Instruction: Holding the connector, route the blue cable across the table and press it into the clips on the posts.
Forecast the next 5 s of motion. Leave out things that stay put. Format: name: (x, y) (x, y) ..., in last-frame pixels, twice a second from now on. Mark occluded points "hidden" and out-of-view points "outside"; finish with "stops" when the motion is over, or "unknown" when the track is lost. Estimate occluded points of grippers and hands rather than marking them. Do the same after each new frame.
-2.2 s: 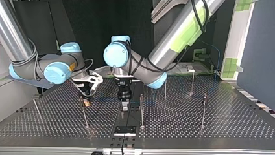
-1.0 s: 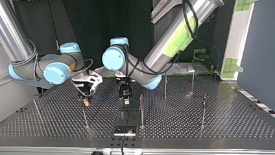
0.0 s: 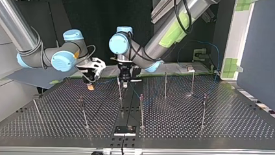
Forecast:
blue cable with connector: (169, 77) (167, 78) (164, 80) (162, 81) (161, 81) (161, 82) (160, 82) (157, 83) (154, 84) stops
robot's left gripper: (125, 87) (128, 81) (131, 75) (129, 69) (126, 73) (127, 77) (130, 79) (131, 84) (133, 91) (132, 89) (127, 82)
robot's right gripper: (93, 84) (95, 75) (94, 76) (94, 73) (92, 75) (93, 79) (91, 82) (88, 83) (83, 85) stops

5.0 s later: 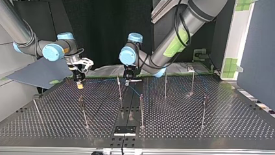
blue cable with connector: (152, 84) (151, 83) (150, 83) (150, 83) (150, 84) (150, 84) (150, 84) (149, 85) (148, 85) (144, 86) (140, 87)
robot's left gripper: (127, 82) (120, 73) (106, 70) (105, 72) (105, 78) (107, 78) (109, 81) (108, 81) (105, 83) (99, 87) (94, 94)
robot's right gripper: (82, 84) (83, 84) (80, 84) (81, 84) (81, 84) (81, 84) (81, 84) (81, 84) (77, 88) (70, 92) (61, 96)

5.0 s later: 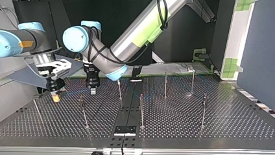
blue cable with connector: (140, 87) (139, 88) (137, 88) (135, 89) stops
robot's left gripper: (94, 94) (91, 96) (94, 102) (98, 109) (97, 108) (96, 104) (93, 98) (89, 94) (103, 90) (96, 84) (103, 74)
robot's right gripper: (61, 96) (59, 96) (56, 99) (51, 104) (48, 105) (48, 105) (49, 104) stops

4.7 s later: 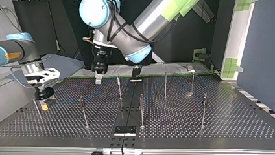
robot's left gripper: (98, 80) (105, 71) (110, 66) (115, 61) (120, 54) (126, 49) (131, 43) (136, 37) (141, 32) stops

